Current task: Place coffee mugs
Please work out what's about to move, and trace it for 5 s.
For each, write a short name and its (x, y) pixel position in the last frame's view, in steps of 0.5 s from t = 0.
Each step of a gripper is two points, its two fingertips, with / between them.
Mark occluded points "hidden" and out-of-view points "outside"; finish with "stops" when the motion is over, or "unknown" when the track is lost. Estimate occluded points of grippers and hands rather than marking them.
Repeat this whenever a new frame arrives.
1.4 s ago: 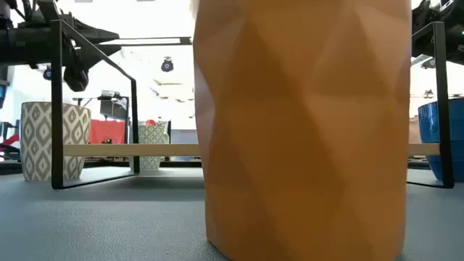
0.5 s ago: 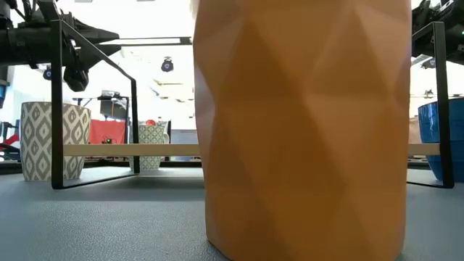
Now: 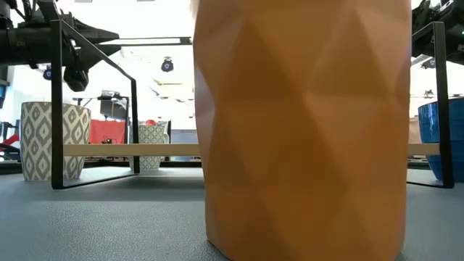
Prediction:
robot's right gripper: (357, 29)/(354, 34) (357, 29)/(355, 33) (357, 29)/(354, 34) (357, 29)/(354, 34) (357, 29)/(354, 33) (357, 29)/(354, 34) (357, 29)/(355, 33) (360, 18)/(357, 23) (349, 36)/(348, 40) (336, 54)/(337, 57) (336, 58)/(338, 61)

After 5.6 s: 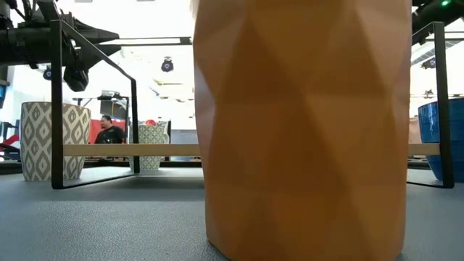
robot's right gripper: (337, 78)/(343, 80) (345, 95)/(352, 96) (345, 113)/(351, 114) (351, 117)/(357, 118) (374, 116)/(376, 117) (375, 121)/(374, 122) (367, 125)/(365, 126) (369, 127)/(369, 127) (338, 100)/(338, 100) (315, 92)/(315, 92) (313, 84)/(313, 84)

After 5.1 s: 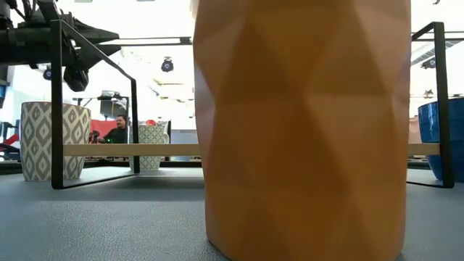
robot's right gripper: (315, 82)/(315, 82) (320, 81)/(320, 81) (326, 85)/(324, 86) (329, 79)/(323, 84) (288, 70)/(292, 75) (285, 87)/(292, 92) (283, 96)/(291, 100) (290, 92)/(291, 92) (328, 85)/(328, 86) (332, 81)/(332, 85) (314, 86)/(320, 91)

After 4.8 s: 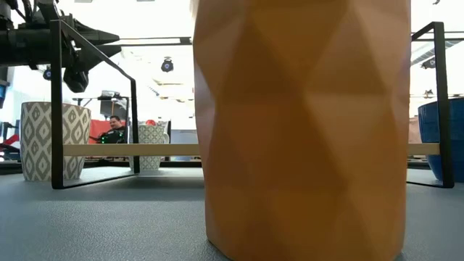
robot's right gripper: (322, 85)/(327, 90) (315, 87)/(317, 90) (333, 88)/(333, 88) (342, 86)/(341, 86) (336, 72)/(328, 79) (356, 35)/(351, 46) outside outside outside outside outside

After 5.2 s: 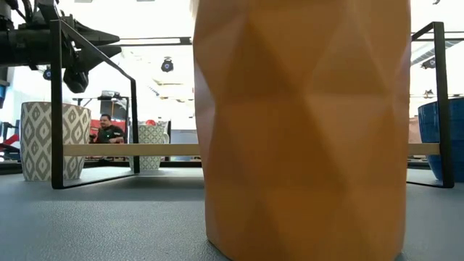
red mug with pale base: hidden hidden (460, 58) (418, 44) (388, 36) (384, 52) (385, 69) (387, 86) (383, 90) (379, 92) (377, 93)
robot's right gripper: outside outside outside outside (381, 9)/(380, 9) (389, 42)/(388, 42) (404, 54)/(403, 55) (402, 55)/(402, 55) (399, 56)/(397, 56) (396, 60)/(393, 61) (395, 61)/(392, 62)

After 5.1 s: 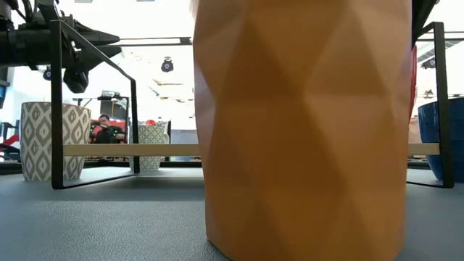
robot's left gripper: (119, 48)/(117, 40) (119, 48)/(117, 40) (119, 48)/(117, 40) (119, 48)/(117, 40) (118, 43)/(116, 35) (129, 60)/(130, 53) (133, 80)/(135, 77) (145, 111)/(145, 111) (149, 121)/(149, 121) (136, 129)/(136, 129) (138, 141)/(138, 141)
robot's right gripper: (395, 61)/(393, 62) (394, 61)/(385, 64) (390, 27)/(380, 35) outside outside outside (335, 0)/(332, 7) (342, 8)/(338, 15) stops

